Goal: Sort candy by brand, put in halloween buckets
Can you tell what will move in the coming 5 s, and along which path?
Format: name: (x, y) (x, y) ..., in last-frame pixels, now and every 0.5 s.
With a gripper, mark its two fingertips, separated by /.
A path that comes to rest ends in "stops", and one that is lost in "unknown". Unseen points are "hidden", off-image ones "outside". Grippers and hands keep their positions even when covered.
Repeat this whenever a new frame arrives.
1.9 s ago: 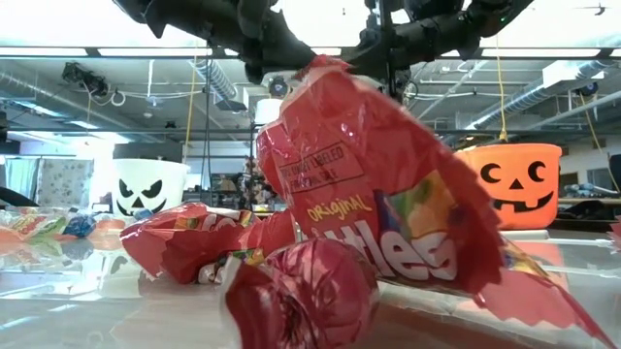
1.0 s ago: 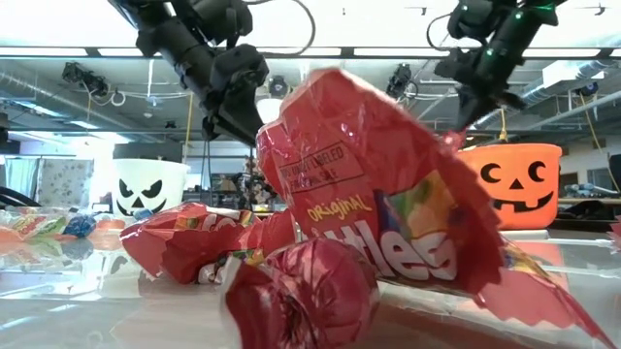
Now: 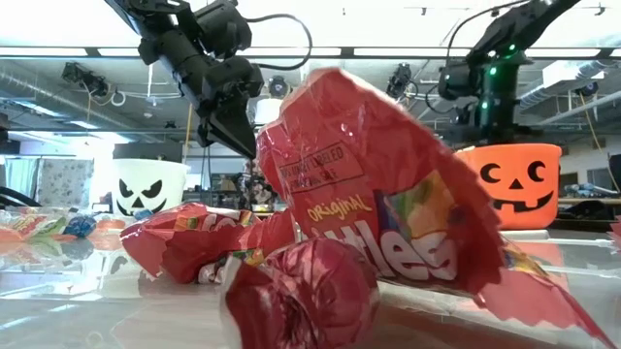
red Skittles packet: hidden hidden hidden hidden hidden hidden hidden (376, 58) (376, 56) (414, 99) hidden
robot's left gripper: (255, 157)/(257, 152) (255, 155)/(256, 149) (286, 115)/(285, 108) (354, 91)/(343, 66) (408, 197)/(399, 179) (407, 240)/(407, 239) (389, 95)/(389, 93) (364, 43)/(364, 41) (360, 46)/(361, 44) (334, 112)/(339, 98) (326, 123)/(330, 111)
robot's right gripper: (489, 179)/(489, 179) (479, 184)/(486, 184) (468, 128)/(484, 134) (460, 73)/(471, 88) (463, 77)/(471, 94) (463, 87)/(469, 103) (436, 50)/(442, 77) (385, 30)/(394, 58) (362, 41)/(365, 52) (403, 93)/(404, 95) (480, 141)/(482, 141)

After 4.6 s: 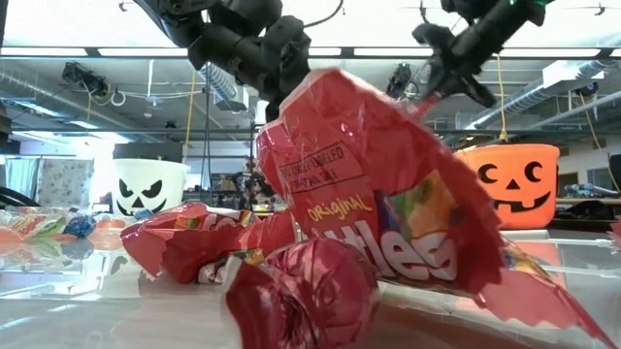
red Skittles packet: (207, 241) (207, 241) (207, 241) (207, 241) (207, 241) (207, 241) (204, 255) (219, 243) (271, 153) (338, 27) (350, 4)
red Skittles packet: (388, 199) (388, 199) (388, 199) (388, 199) (388, 199) (388, 199) (393, 214) (394, 219) (394, 214) stops
robot's left gripper: (330, 118)/(334, 104) (326, 124)/(330, 113) (324, 126)/(328, 117) (317, 134)/(321, 124) (295, 115)/(278, 101) (275, 78)/(242, 52) (247, 194)/(195, 174) (232, 275)/(230, 275) (331, 48)/(331, 48) outside outside
robot's right gripper: (418, 109)/(420, 110) (488, 146)/(490, 146) (487, 185)/(491, 185) (481, 182)/(492, 182) (457, 105)/(475, 117) (447, 64)/(458, 87) (462, 47)/(468, 76) (485, 31)/(489, 65) outside/(474, 37) outside outside

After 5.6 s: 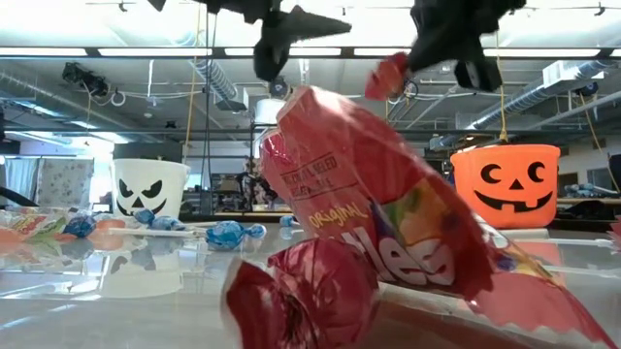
red Skittles packet: (387, 78) (418, 120) (467, 148) hidden hidden hidden hidden hidden hidden hidden hidden
robot's left gripper: (347, 30)/outside (292, 74)/(296, 54) (282, 93)/(285, 78) (279, 104)/(281, 92) (279, 109)/(280, 99) (273, 116)/(274, 108) (276, 110)/(274, 102) (301, 55)/(285, 37) (316, 30)/outside (308, 182)/(242, 175) (315, 165)/(242, 168)
robot's right gripper: (403, 77)/(404, 79) (430, 116)/(431, 117) (479, 143)/(480, 143) (498, 162)/(499, 163) (501, 191)/(504, 191) (493, 189)/(504, 189) (472, 139)/(496, 146) (450, 58)/(462, 79) (462, 44)/(469, 73) (472, 47)/(477, 78) (475, 49)/(481, 79)

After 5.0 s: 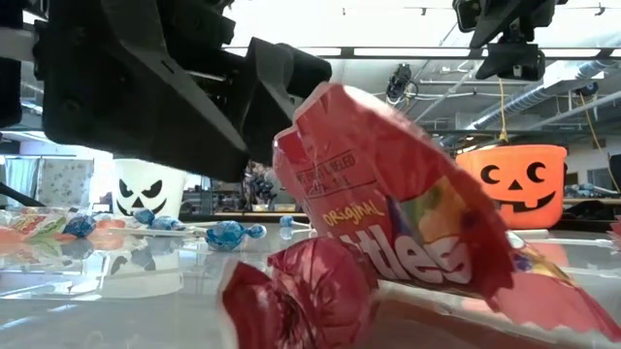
red Skittles packet: (408, 210) (470, 203) (489, 108) (406, 51) (383, 39) (386, 60) (451, 108) hidden hidden hidden hidden
robot's left gripper: (315, 165)/(242, 168) (402, 176)/(350, 186) (429, 96)/(428, 95) (367, 32)/(367, 32) (367, 24)/(367, 24) (361, 32)/(362, 21) (330, 74)/(332, 52) (288, 81)/(290, 65) (266, 98)/(266, 85) (262, 101)/(262, 88) (274, 93)/(276, 80)
robot's right gripper: (475, 49)/(481, 79) (477, 51)/(484, 80) (476, 48)/(484, 78) outside/(440, 35) (392, 10)/(392, 41) (384, 48)/(385, 49) (451, 100)/(451, 100) (498, 144)/(498, 144) (494, 187)/(494, 187) (482, 178)/(499, 179) (462, 108)/(483, 116)

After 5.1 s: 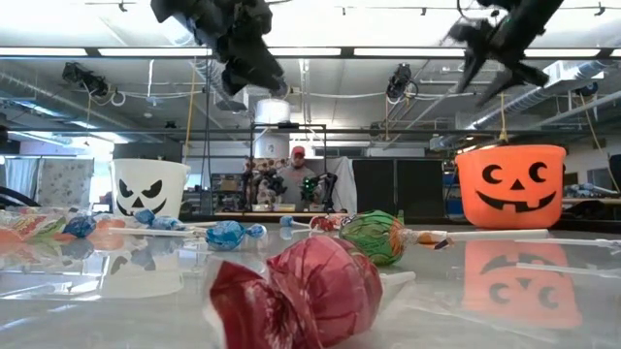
red Skittles packet: (617, 233) (617, 233) (617, 233) hidden hidden hidden hidden (437, 8) (440, 5) (441, 64) (469, 118)
dark red wrapped lollipop: (300, 295) (300, 295) (300, 295) (318, 299) (347, 306) (371, 311) (373, 309) stops
green wrapped lollipop: (390, 238) (390, 238) (390, 238) (379, 238) (362, 239) (348, 240) (350, 238) stops
robot's left gripper: (281, 85)/(283, 72) (336, 38)/(334, 16) (463, 4)/outside outside outside outside (479, 32)/(479, 32) outside outside (375, 30)/(382, 10) (330, 48)/(334, 35)
robot's right gripper: (455, 93)/(474, 105) (434, 26)/(441, 51) (502, 30)/(511, 57) (527, 36)/(535, 64) (542, 40)/(548, 69) (556, 35)/(563, 66) (542, 2)/(548, 41) outside outside (433, 49)/(434, 51) (468, 118)/(469, 118)

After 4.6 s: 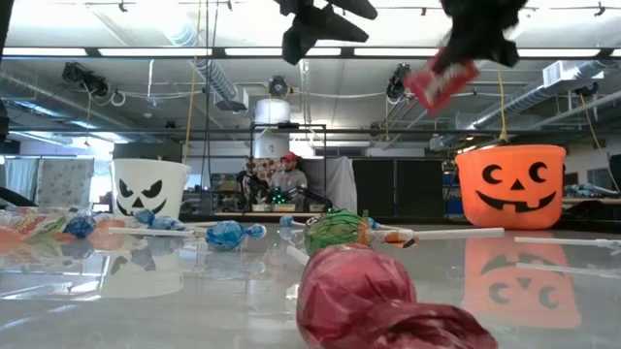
red Skittles packet: (441, 80) (476, 127) hidden hidden hidden hidden hidden hidden hidden hidden hidden
robot's left gripper: (363, 39)/(372, 19) (324, 54)/(327, 41) (307, 73)/(309, 62) (294, 83)/(294, 72) (292, 83)/(291, 73) (324, 48)/(323, 36) (399, 18)/outside (417, 24)/(424, 3) (417, 23)/(425, 2) (416, 25)/(424, 2) (407, 41)/(414, 18)
robot's right gripper: (440, 76)/(441, 77) (474, 122)/(476, 122) (496, 166)/(498, 166) (496, 197)/(500, 197) (480, 156)/(500, 160) (464, 89)/(480, 104) (465, 23)/(468, 50) outside outside outside outside

